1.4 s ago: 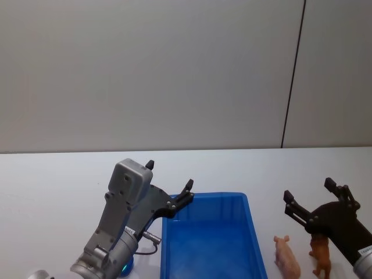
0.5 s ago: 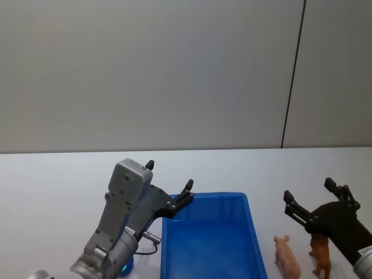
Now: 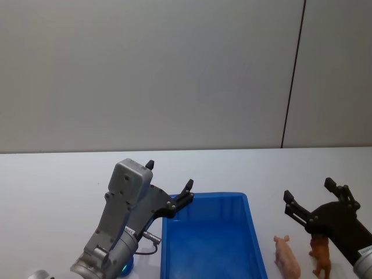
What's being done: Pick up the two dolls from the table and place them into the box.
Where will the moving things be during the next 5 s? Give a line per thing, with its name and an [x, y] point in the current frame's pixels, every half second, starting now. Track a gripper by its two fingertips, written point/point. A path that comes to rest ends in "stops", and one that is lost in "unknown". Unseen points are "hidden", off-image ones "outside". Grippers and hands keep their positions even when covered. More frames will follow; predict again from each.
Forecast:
brown toy lion: [320, 251] [320, 251] [320, 251] [320, 251] [320, 251] [315, 241] [308, 229] [302, 217] [257, 233] [219, 252] [204, 264]
robot's right gripper: [286, 195]/[325, 182] [295, 199]/[334, 187] [309, 218]/[349, 209] [313, 242]/[351, 233] [307, 260]/[341, 251] [314, 262]/[332, 257] [318, 251]/[330, 247] [297, 230]/[308, 226] [256, 221]/[266, 216] [221, 223]/[242, 210] [227, 223]/[258, 205]

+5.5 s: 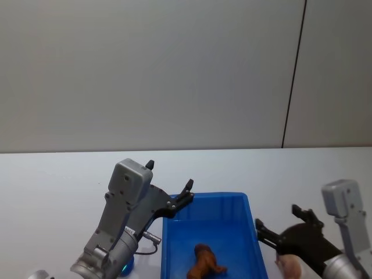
pink toy pig: [287, 259] [287, 259] [287, 259] [287, 259] [288, 249] [274, 219] [241, 214] [230, 244] [226, 256] stops
robot's left gripper: [151, 163]/[188, 182] [151, 163]/[188, 182] [151, 163]/[188, 182] [151, 163]/[188, 182] [151, 163]/[188, 182] [151, 163]/[188, 182] [151, 163]/[188, 182] [151, 163]/[188, 182] [151, 163]/[188, 182] [151, 164]/[188, 182] [141, 171]/[178, 188]
robot's right gripper: [257, 223]/[292, 209] [277, 241]/[313, 228] [275, 263]/[309, 250] [277, 273]/[298, 264] [281, 262]/[294, 256] [267, 232]/[279, 226] [237, 221]/[252, 213] [228, 219]/[257, 204] [251, 215]/[286, 202] [278, 216]/[315, 206] [286, 216]/[325, 207]

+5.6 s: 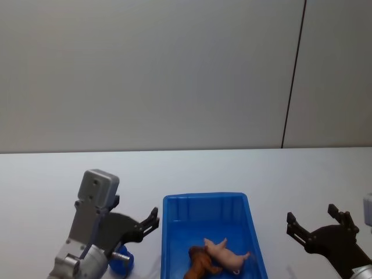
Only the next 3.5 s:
round blue toy: [121, 260] [121, 260] [121, 260] [124, 248] [127, 235] [141, 235] [162, 245] [178, 253]
robot's left gripper: [117, 198]/[154, 210] [106, 221]/[141, 231] [104, 238]/[133, 246] [111, 247]/[124, 250] [120, 232]/[128, 234] [141, 201]/[147, 204] [176, 192]/[186, 197] [192, 187]/[216, 204]

